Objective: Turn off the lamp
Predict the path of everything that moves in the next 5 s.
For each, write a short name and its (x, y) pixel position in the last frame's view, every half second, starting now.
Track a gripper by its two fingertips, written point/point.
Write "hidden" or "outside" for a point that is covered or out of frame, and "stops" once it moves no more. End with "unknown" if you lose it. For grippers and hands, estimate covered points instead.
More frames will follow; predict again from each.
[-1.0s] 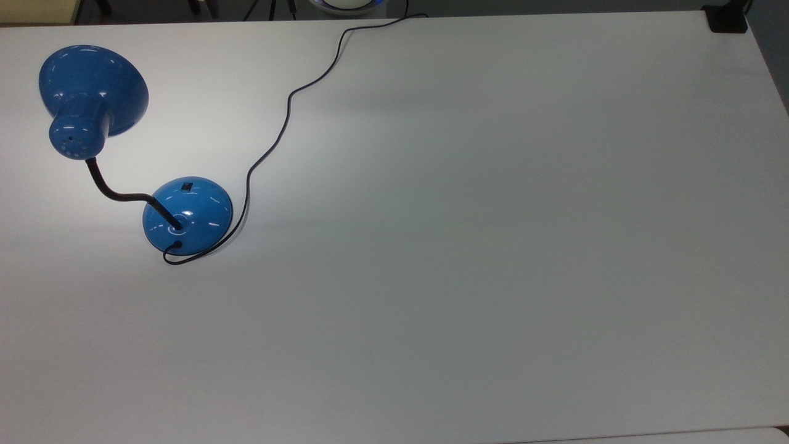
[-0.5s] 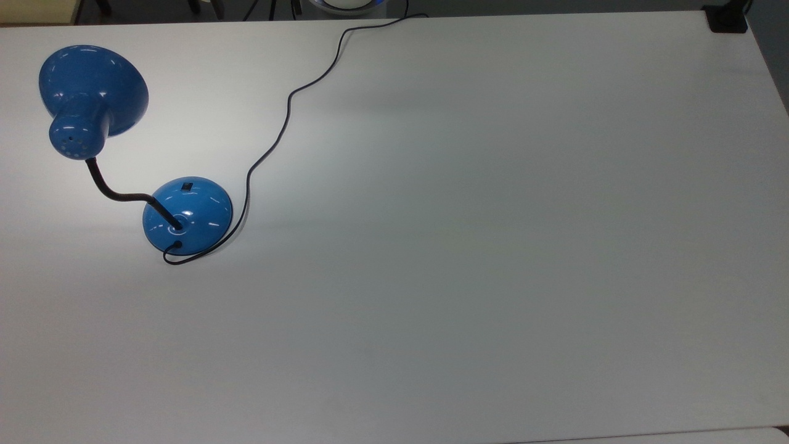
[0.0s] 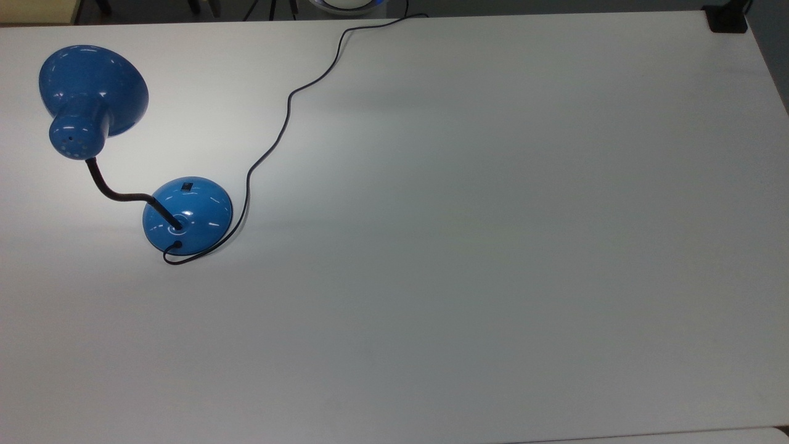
gripper: (216, 11)/(285, 8) (196, 27)/(259, 17) (179, 74)/(219, 71) (193, 123)/(193, 123) (181, 156)/(181, 156) (181, 177)/(181, 177) (177, 180)/(177, 180) (181, 182)/(182, 182) (185, 184)/(186, 184) (202, 174)/(203, 174) (183, 83)/(198, 79)

